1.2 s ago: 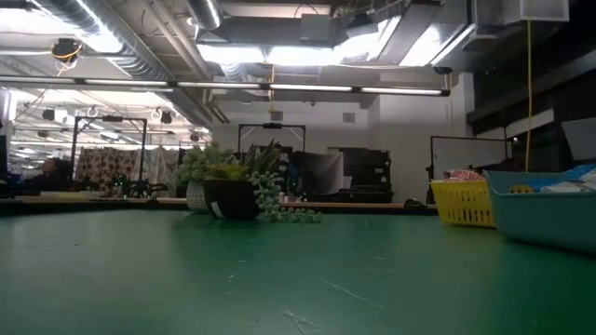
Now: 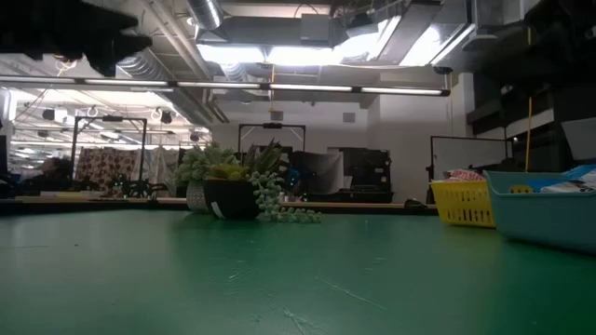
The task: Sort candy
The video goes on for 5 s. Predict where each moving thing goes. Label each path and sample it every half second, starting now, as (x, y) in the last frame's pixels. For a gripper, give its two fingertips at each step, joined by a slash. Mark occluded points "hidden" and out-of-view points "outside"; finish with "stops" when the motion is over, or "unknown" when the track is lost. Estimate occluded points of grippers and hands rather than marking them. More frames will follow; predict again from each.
robot's left gripper: (152, 38)/(138, 20) (160, 80)/(150, 68) (161, 86)/(150, 76) (161, 86)/(150, 76) (161, 86)/(150, 76) (161, 86)/(150, 76) (161, 86)/(150, 76) (159, 85)/(145, 75) (150, 80)/(146, 77) stops
robot's right gripper: (487, 63)/(487, 63) (482, 95)/(481, 95) (468, 96)/(468, 96) (474, 72)/(474, 72) (481, 61)/(481, 61) (479, 81)/(479, 81) stops

